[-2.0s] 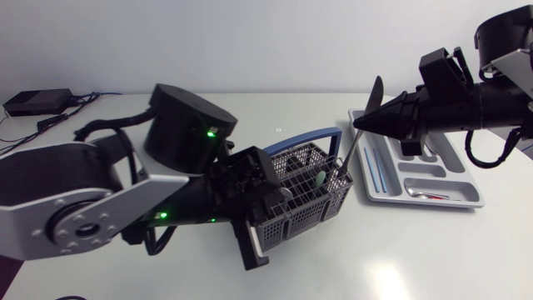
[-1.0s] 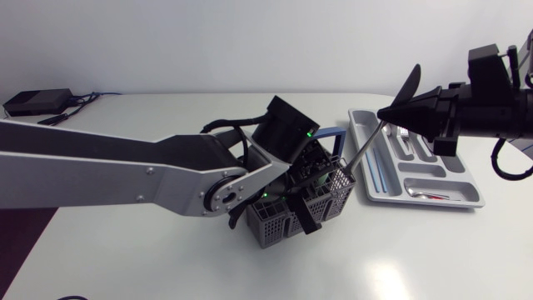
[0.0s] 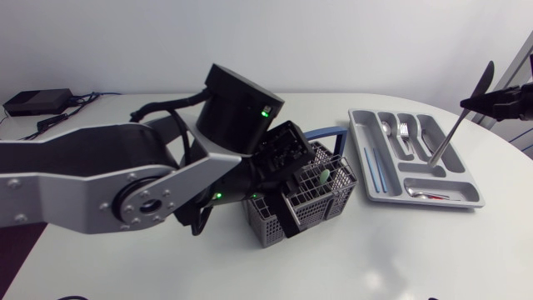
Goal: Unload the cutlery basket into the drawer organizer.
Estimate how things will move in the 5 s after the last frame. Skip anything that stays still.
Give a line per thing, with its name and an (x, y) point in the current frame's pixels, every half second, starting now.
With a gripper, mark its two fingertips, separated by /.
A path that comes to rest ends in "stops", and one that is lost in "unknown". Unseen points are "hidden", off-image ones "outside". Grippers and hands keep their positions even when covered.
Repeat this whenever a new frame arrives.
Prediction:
metal table knife: (463, 114) (470, 116) (469, 118) (461, 123) (449, 122) (447, 130) (439, 141) (434, 146) (434, 146) hidden hidden
robot's left gripper: (300, 178)/(301, 180) (274, 186)/(275, 188) (255, 197)/(256, 199) (253, 199)/(253, 201) (252, 199)/(253, 201) (252, 198)/(253, 200) (252, 197)/(253, 200) (247, 196)/(248, 198) (248, 205)/(249, 208) (266, 207)/(267, 210) (268, 206)/(269, 208)
robot's right gripper: (458, 105)/(458, 105) (466, 108)/(466, 108) (467, 112)/(467, 112) (456, 122)/(456, 122) (445, 121)/(445, 121) (438, 135)/(439, 134) (436, 141)/(446, 139) (423, 115)/(443, 108) (377, 140)/(395, 129) (355, 160)/(372, 148) (341, 168)/(362, 166)

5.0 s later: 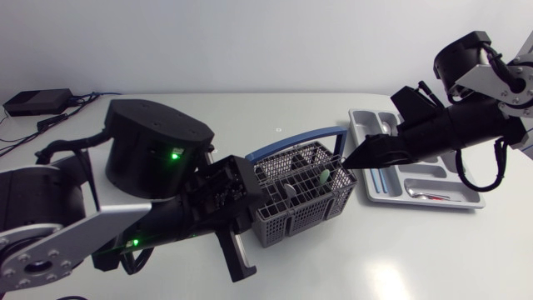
green plastic spoon: (320, 186) (320, 186) (320, 186) (320, 186) (320, 186) (322, 182) (325, 176) (334, 167) (372, 154) (445, 162) (471, 183)
robot's right gripper: (341, 168)/(362, 166) (329, 167)/(348, 169) (325, 173)/(336, 174) (323, 174)/(331, 175) (322, 178)/(325, 179) (324, 171)/(324, 171) (332, 164)/(332, 164) (341, 156)/(341, 156) (372, 145)/(372, 145) (469, 147)/(469, 147) (471, 174)/(471, 174)

